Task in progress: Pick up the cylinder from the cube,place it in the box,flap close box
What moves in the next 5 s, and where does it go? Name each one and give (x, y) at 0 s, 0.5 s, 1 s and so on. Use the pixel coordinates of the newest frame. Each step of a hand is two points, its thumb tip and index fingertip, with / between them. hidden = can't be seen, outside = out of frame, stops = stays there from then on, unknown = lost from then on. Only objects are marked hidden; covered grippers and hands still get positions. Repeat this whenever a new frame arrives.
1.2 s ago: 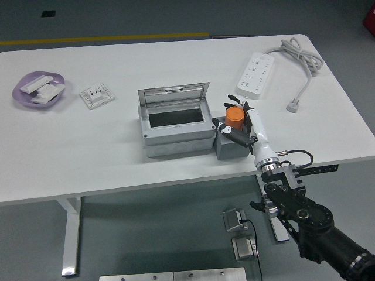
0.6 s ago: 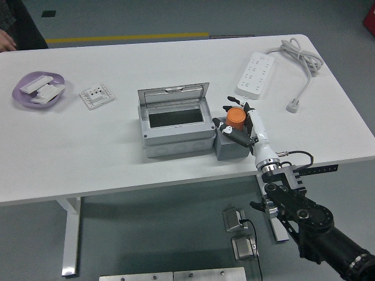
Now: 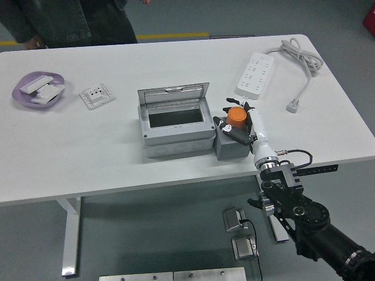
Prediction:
orange cylinder: (235, 123) (236, 123) (232, 120) (221, 109) (190, 107) (189, 104) (188, 102) (185, 106) (170, 123) (166, 124) (166, 124)
black and white robot hand: (214, 118)/(227, 99) (224, 116)/(226, 102) (221, 109)/(219, 101) (205, 98)/(202, 93) (171, 104)/(166, 99) (172, 105)/(167, 100) (171, 103)/(164, 94) (169, 103)/(162, 82) (161, 110)/(161, 65) (143, 104)/(145, 58) (162, 81)/(171, 39)
human hand on the left: (44, 47)/(39, 52) (72, 39)/(71, 44) (95, 25)/(97, 31) (97, 29)/(99, 35) stops
human hand on the right: (142, 1)/(145, 4) (167, 29)/(169, 33) (166, 73)/(169, 82) (168, 81)/(174, 95) (168, 78)/(173, 92) (168, 77)/(173, 92) (168, 76)/(173, 93) (168, 75)/(174, 93) (168, 76)/(174, 96) stops

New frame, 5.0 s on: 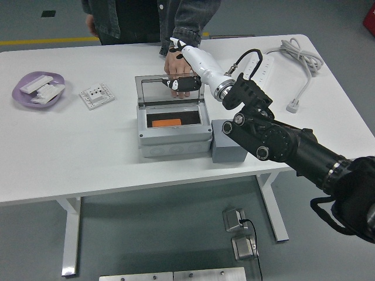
grey box with transparent flap: (174, 115) (174, 116) (174, 122) (174, 125) stops
black and white robot hand: (162, 81)/(171, 39) (169, 98)/(171, 60) (168, 112)/(167, 75) (165, 127)/(162, 90) (180, 129)/(178, 91) (209, 111)/(214, 74) (257, 91)/(276, 61) (306, 86)/(327, 66) (328, 83)/(346, 68) (328, 81)/(347, 66) (325, 78)/(343, 64)

